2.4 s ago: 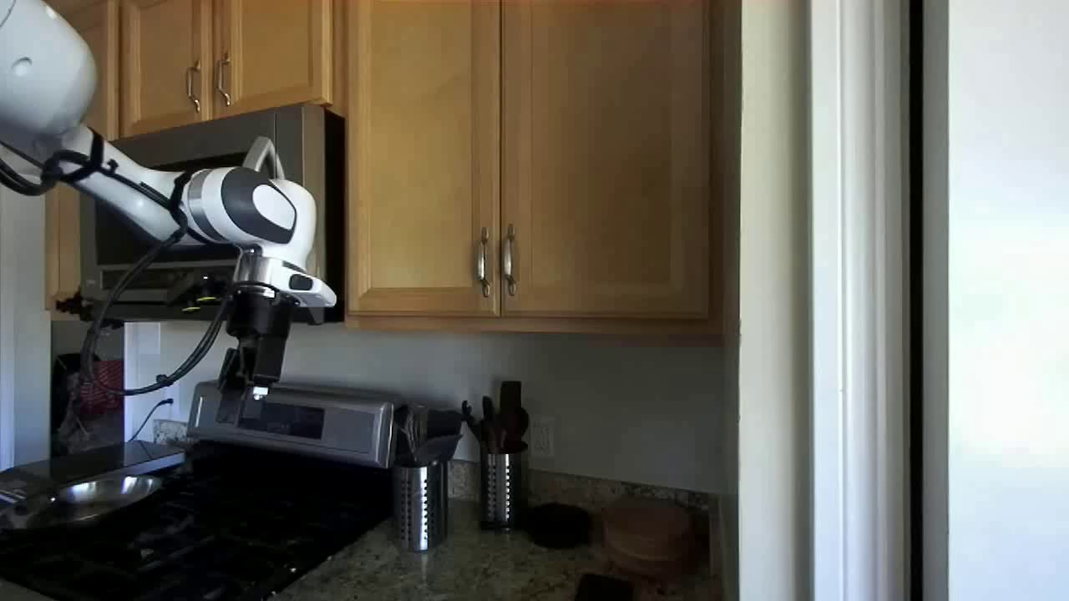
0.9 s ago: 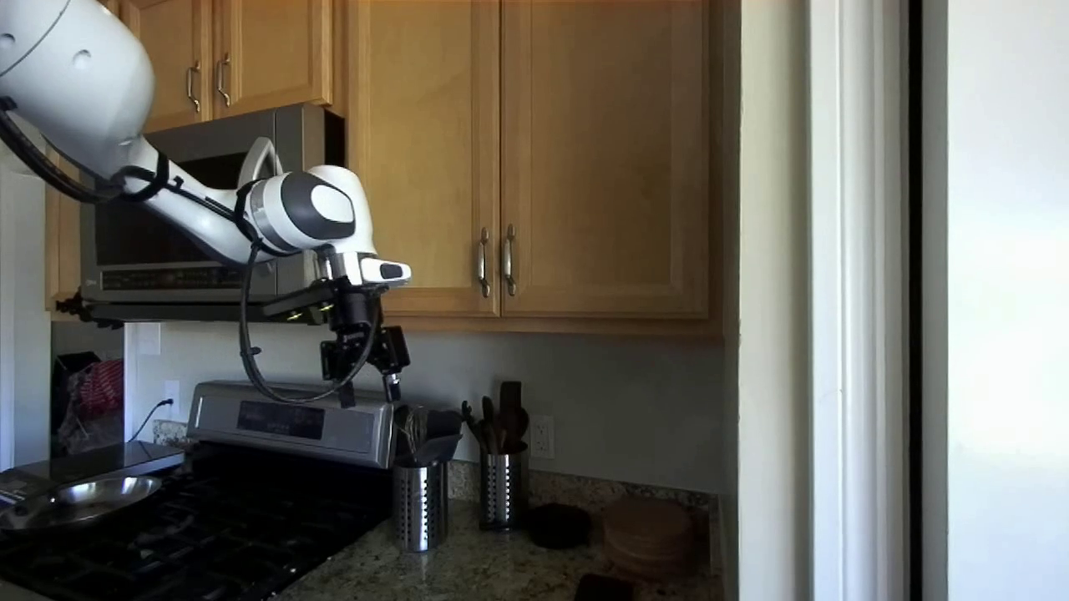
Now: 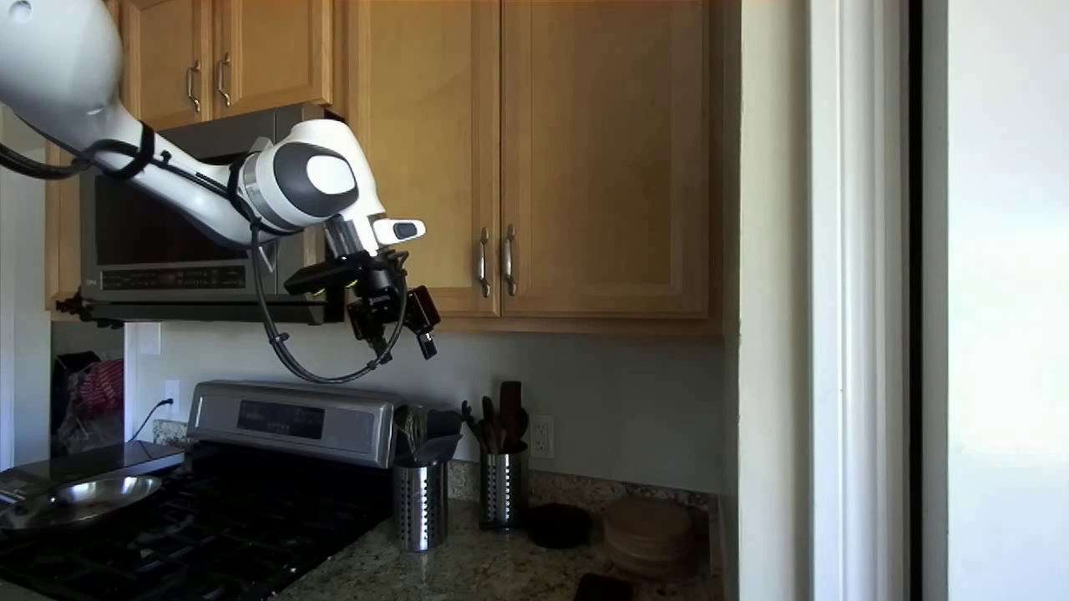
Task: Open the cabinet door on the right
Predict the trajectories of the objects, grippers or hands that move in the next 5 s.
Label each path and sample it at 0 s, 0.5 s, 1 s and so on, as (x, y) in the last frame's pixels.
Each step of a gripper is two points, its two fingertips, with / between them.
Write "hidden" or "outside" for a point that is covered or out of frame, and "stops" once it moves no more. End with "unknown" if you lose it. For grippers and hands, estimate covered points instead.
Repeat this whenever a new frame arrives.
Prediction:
gripper: (430, 356)/(389, 361) (453, 339)/(414, 343) (501, 297)/(463, 300) (525, 275)/(489, 276) (532, 265)/(506, 262) (516, 265)/(508, 263) (516, 265)/(508, 264) (518, 269)/(511, 269) (519, 272)/(512, 272) (514, 268)/(507, 269) (522, 256)/(507, 260)

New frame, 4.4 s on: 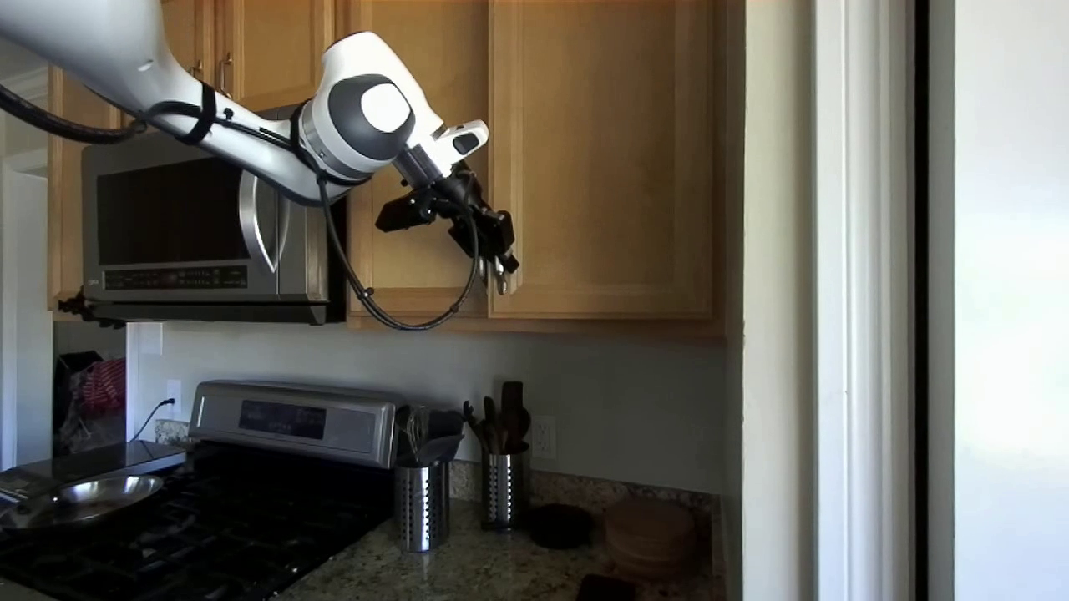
wooden cabinet door with metal handle: (601, 159) (598, 159) (615, 159) (619, 159) (610, 159) (607, 159) (606, 159) (606, 159) (606, 159) (614, 159) (639, 160)
gripper: (516, 269)/(509, 270) (517, 259)/(505, 261) (566, 225)/(539, 246) (582, 219)/(551, 260) (547, 283)/(515, 326) (496, 310)/(456, 355) (444, 315)/(405, 345) (444, 290)/(410, 314) (505, 298)/(481, 319) (543, 310)/(534, 321) (586, 290)/(586, 292)

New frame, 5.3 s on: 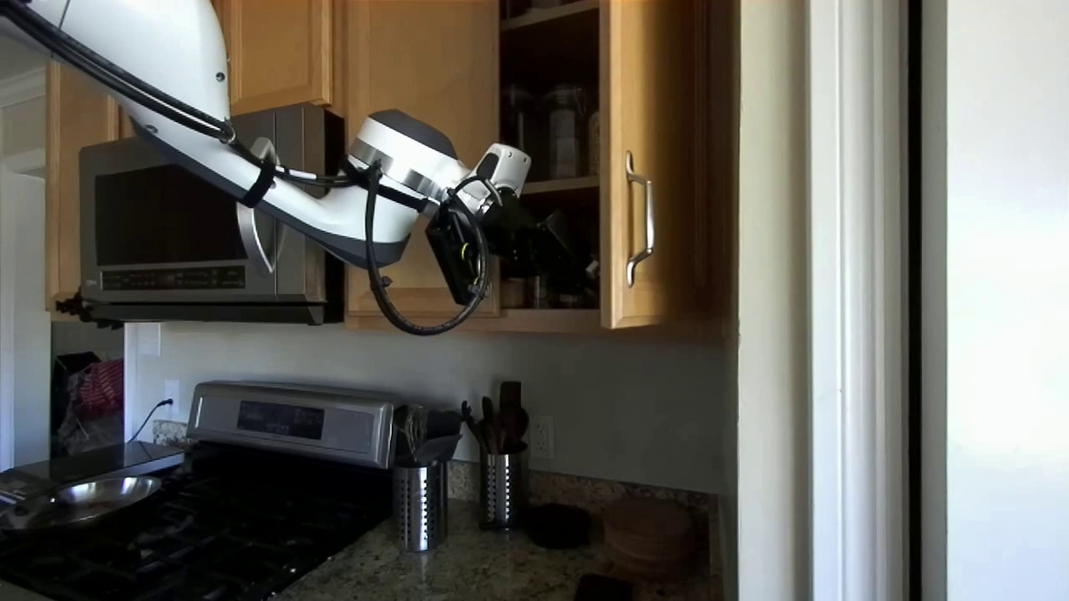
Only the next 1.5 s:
wooden cabinet door with metal handle: (655, 160) (690, 161) (720, 162) (720, 162)
gripper: (619, 290)/(618, 294) (580, 311)/(574, 322) (529, 327)/(507, 332) (521, 333)/(495, 335)

